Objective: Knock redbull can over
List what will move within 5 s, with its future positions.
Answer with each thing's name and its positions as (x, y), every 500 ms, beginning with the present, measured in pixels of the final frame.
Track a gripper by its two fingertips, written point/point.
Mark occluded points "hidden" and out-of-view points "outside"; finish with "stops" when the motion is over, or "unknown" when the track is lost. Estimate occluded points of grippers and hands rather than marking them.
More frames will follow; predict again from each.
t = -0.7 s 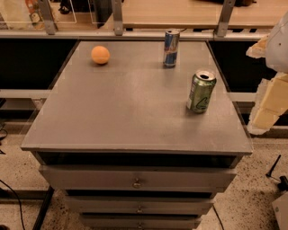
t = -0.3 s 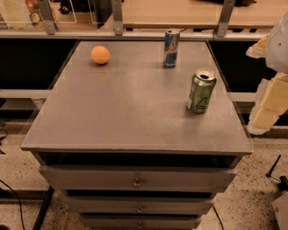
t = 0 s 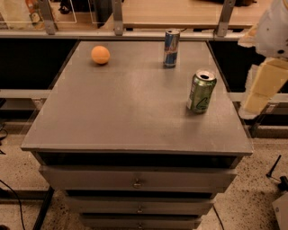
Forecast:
robot gripper with yellow fingers: (245, 115)/(240, 43) (226, 81)/(223, 18) (207, 58)/(206, 3) (201, 55)/(209, 2) (197, 53)/(210, 1) (193, 52)/(208, 2) (186, 53)/(205, 9) (178, 53)/(203, 17) (172, 54)/(198, 24) (166, 55)/(192, 29) (162, 51)/(183, 33)

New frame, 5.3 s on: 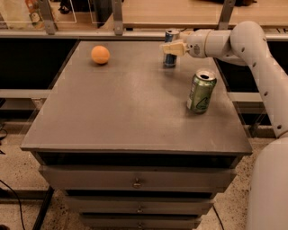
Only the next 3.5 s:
blue and silver Red Bull can: (171, 49) (170, 46) (170, 42) (170, 37) (170, 31) (163, 44) (159, 55) (158, 61)
robot gripper with yellow fingers: (161, 47)/(177, 35) (161, 45)/(174, 34) (160, 43)/(171, 30) (159, 41)/(167, 25) (158, 39)/(164, 20) (154, 54)/(155, 34) (152, 67)/(151, 46) (151, 72)/(148, 51)

